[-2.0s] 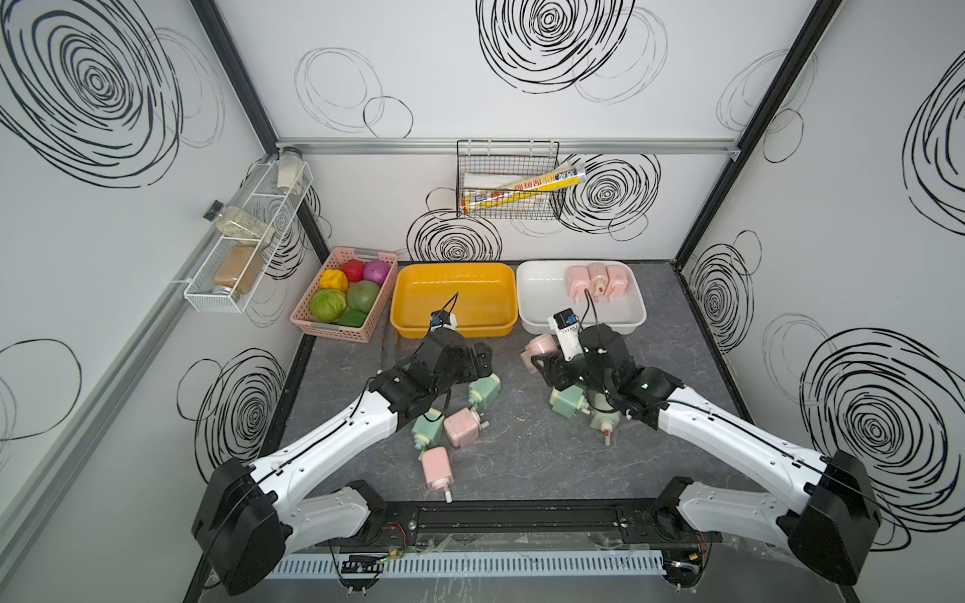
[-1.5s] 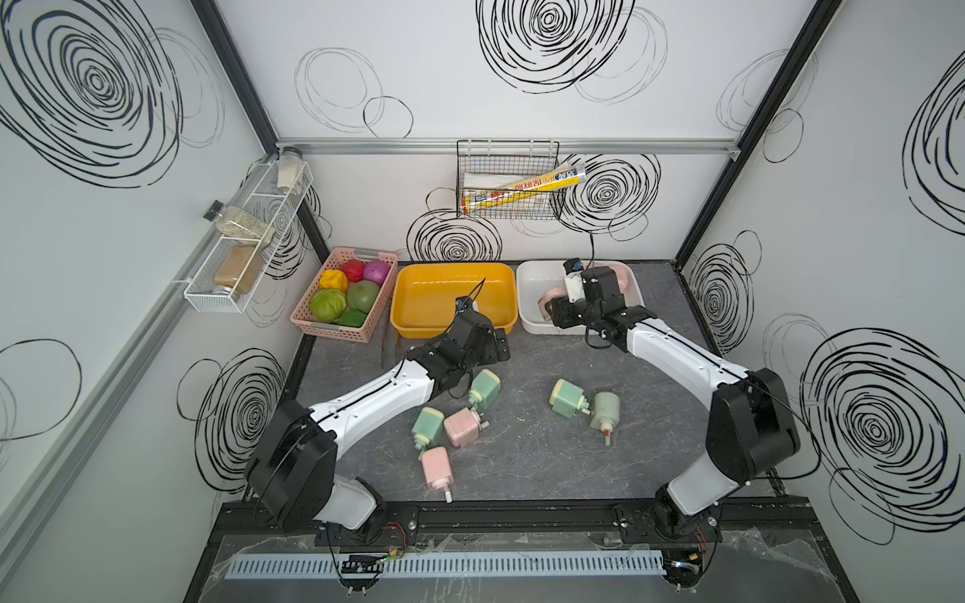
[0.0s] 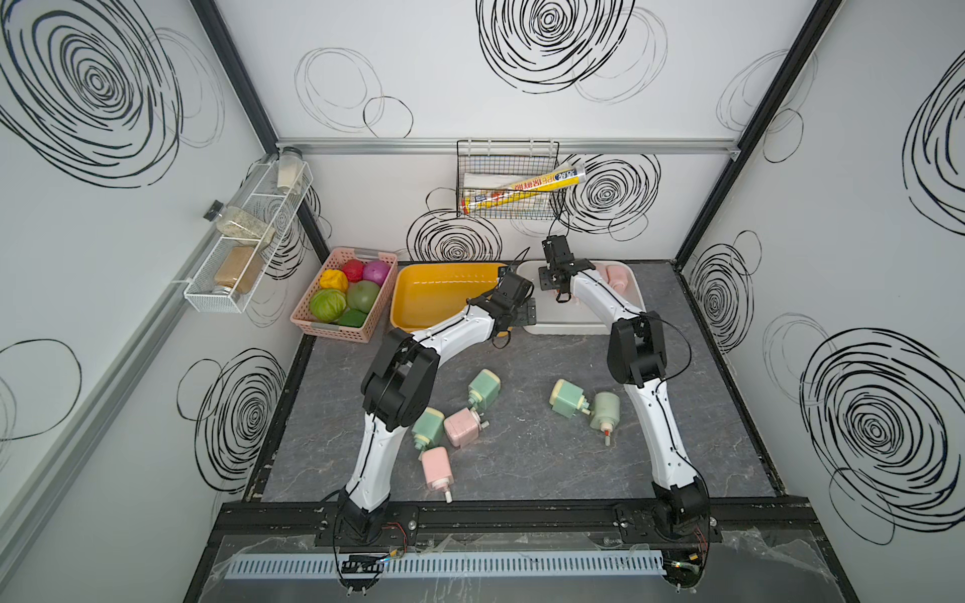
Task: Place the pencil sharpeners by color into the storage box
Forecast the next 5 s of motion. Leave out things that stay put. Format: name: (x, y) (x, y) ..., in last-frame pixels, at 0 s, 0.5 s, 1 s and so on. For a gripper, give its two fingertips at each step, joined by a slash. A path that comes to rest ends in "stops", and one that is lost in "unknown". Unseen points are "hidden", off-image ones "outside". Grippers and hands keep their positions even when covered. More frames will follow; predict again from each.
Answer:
left gripper: (532, 300)/(534, 324) (534, 300)/(534, 324) (535, 300)/(535, 323) (535, 299)/(535, 322) (533, 298)/(535, 321) (532, 297)/(532, 320) (530, 299)/(530, 322) (529, 301)/(528, 327) (528, 304)/(527, 332) (475, 326)/(481, 353) (410, 353)/(425, 377)
right gripper: (543, 288)/(567, 283) (543, 288)/(567, 283) (542, 288)/(567, 283) (541, 288)/(568, 283) (540, 288)/(568, 282) (541, 289)/(568, 281) (542, 289)/(568, 280) (543, 288)/(568, 280) (544, 287)/(567, 279) (522, 335)/(531, 318) (495, 396)/(487, 366)

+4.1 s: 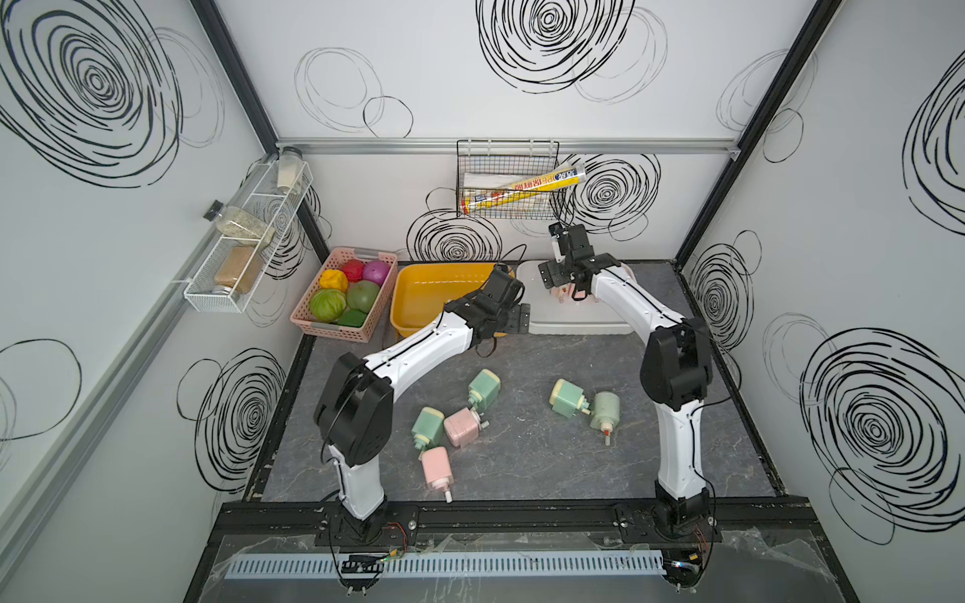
pink pencil sharpener: (463, 427) (463, 427) (463, 427) (462, 427) (460, 427) (461, 428) (464, 412) (486, 357) (513, 314) hidden hidden
left gripper: (528, 305)/(526, 333) (462, 331)/(470, 357) (407, 356)/(422, 380) (398, 365)/(415, 388) (395, 368)/(413, 390) (397, 368)/(415, 390) (409, 364)/(425, 389) (441, 349)/(453, 377) (474, 329)/(482, 358) (493, 316)/(498, 344) (512, 302)/(515, 331)
right gripper: (544, 286)/(567, 279) (517, 348)/(523, 327) (488, 409)/(480, 379) (470, 434)/(461, 408) (466, 436)/(455, 414) (467, 436)/(456, 415) (469, 420)/(459, 399) (486, 365)/(485, 343) (513, 314)/(523, 296) (521, 301)/(535, 290) (529, 289)/(547, 284)

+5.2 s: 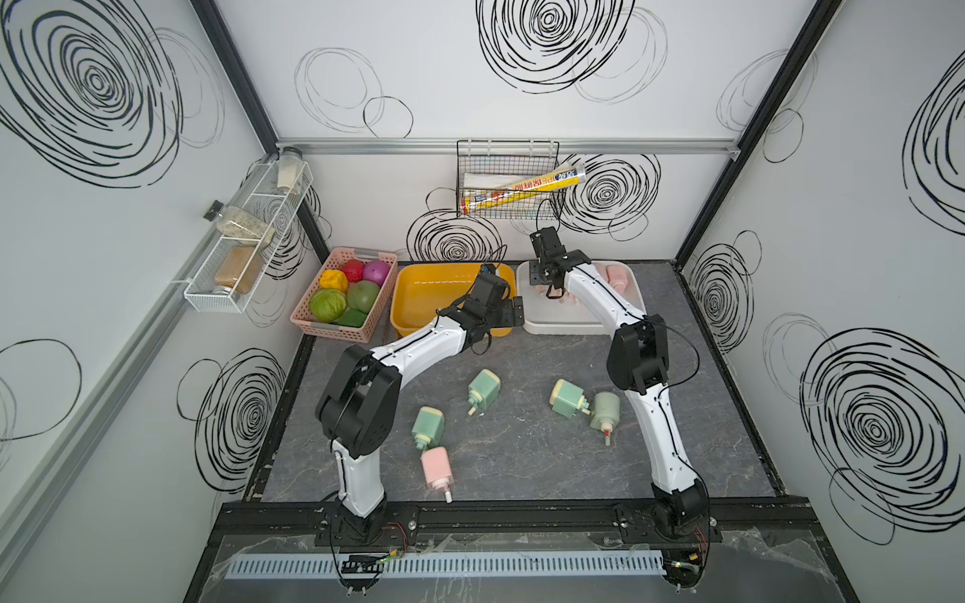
left gripper: (520, 297)/(522, 326) (526, 298)/(527, 325) (528, 300)/(529, 325) (525, 304)/(525, 330) (508, 318)/(511, 345) (492, 331)/(497, 360) (470, 353)/(476, 383) (430, 398)/(436, 428) (428, 398)/(419, 434) (402, 358)/(395, 389) (386, 351)/(392, 378)
right gripper: (532, 283)/(552, 282) (529, 286)/(551, 283) (527, 286)/(551, 283) (526, 286)/(551, 283) (531, 290)/(549, 279) (537, 295)/(547, 276) (542, 310)/(543, 285) (530, 373)/(523, 347) (470, 443)/(486, 414) (438, 474)/(459, 451) (422, 481)/(450, 467)

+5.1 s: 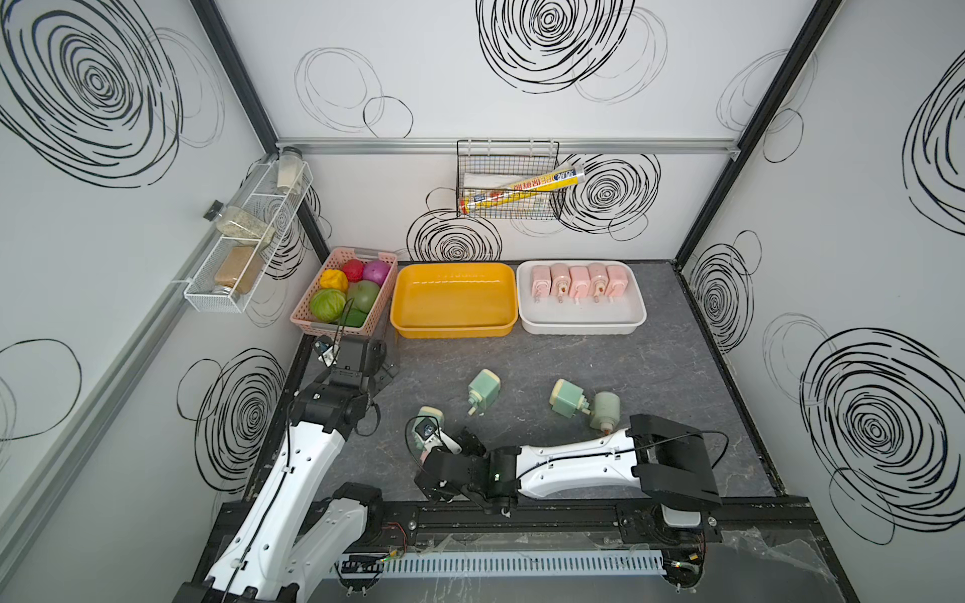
pink pencil sharpener: hidden hidden hidden (467, 452) (493, 403) (537, 324) (559, 297) (567, 304) (570, 309) (562, 310) (563, 312)
left gripper: (383, 350)/(392, 375) (384, 350)/(394, 375) (386, 351)/(395, 378) (396, 346)/(410, 372) (428, 339)/(439, 366) (466, 329)/(474, 358) (491, 318)/(498, 347) (507, 307)/(513, 335) (522, 292)/(526, 320) stops
right gripper: (419, 482)/(448, 470) (428, 484)/(449, 470) (430, 481)/(449, 466) (455, 468)/(468, 446) (489, 414)/(501, 390) (531, 337)/(547, 313) (553, 309)/(568, 286) (563, 314)/(571, 293) (568, 318)/(571, 298) (561, 319)/(564, 299) (560, 321)/(564, 299)

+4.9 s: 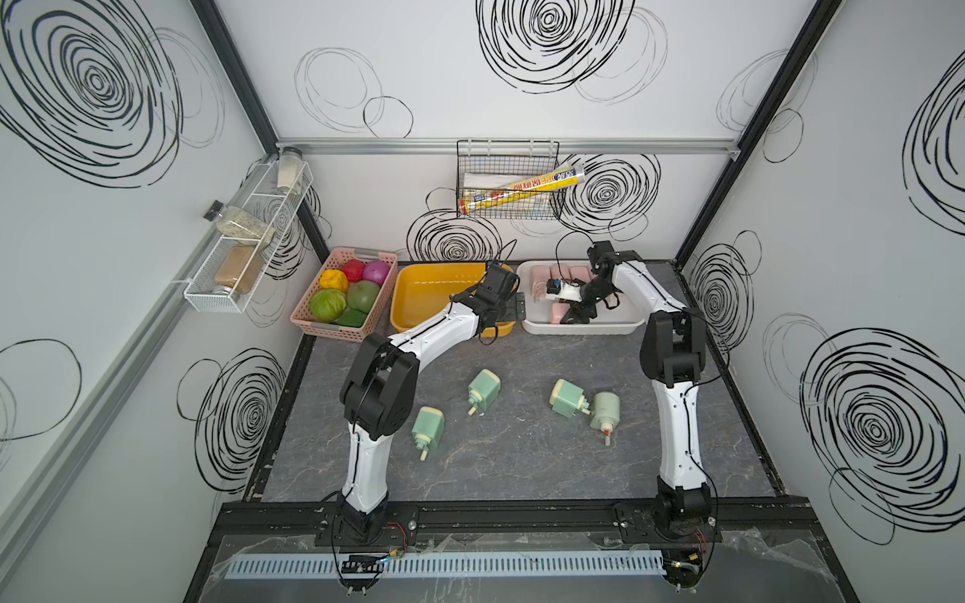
left gripper: (522, 292)/(523, 320) (529, 291)/(530, 317) (533, 291)/(534, 315) (532, 293)/(531, 316) (537, 296)/(534, 318) (538, 298)/(535, 321) (544, 302)/(542, 328) (524, 330)/(520, 357) (505, 365)/(500, 395) (500, 381)/(500, 416) (485, 385)/(502, 423)
right gripper: (559, 321)/(564, 300) (560, 321)/(564, 296) (562, 314)/(569, 289) (566, 303)/(580, 283) (592, 322)/(583, 295) (596, 325)/(587, 297) stops

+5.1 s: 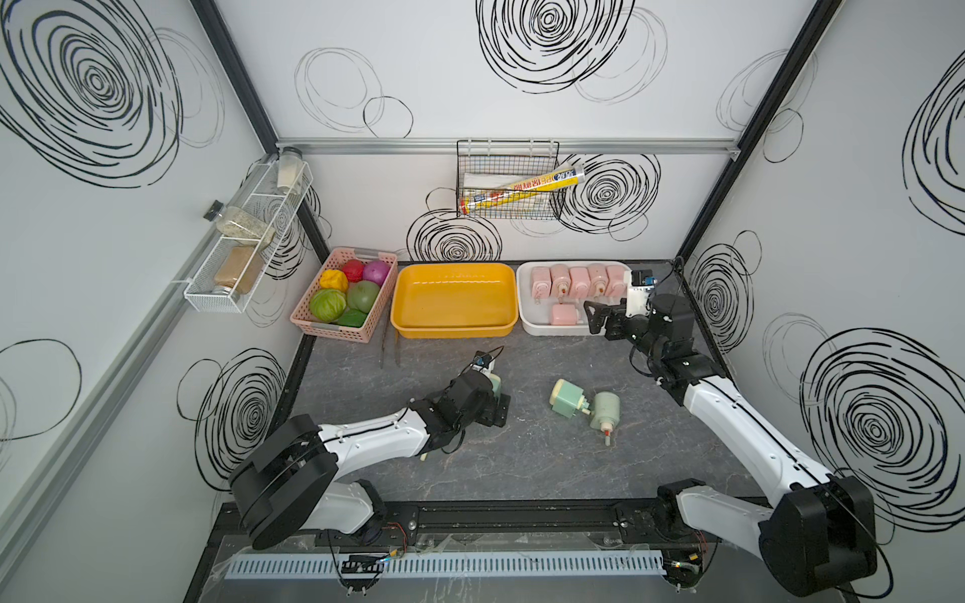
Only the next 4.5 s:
left gripper: (481, 386)/(502, 424) (475, 388)/(496, 421) (477, 385)/(496, 418) (480, 366)/(497, 397) (488, 320)/(503, 346) (492, 297)/(506, 320) (494, 288)/(509, 310) (498, 289)/(511, 309) (504, 292)/(516, 311) (507, 292)/(520, 311)

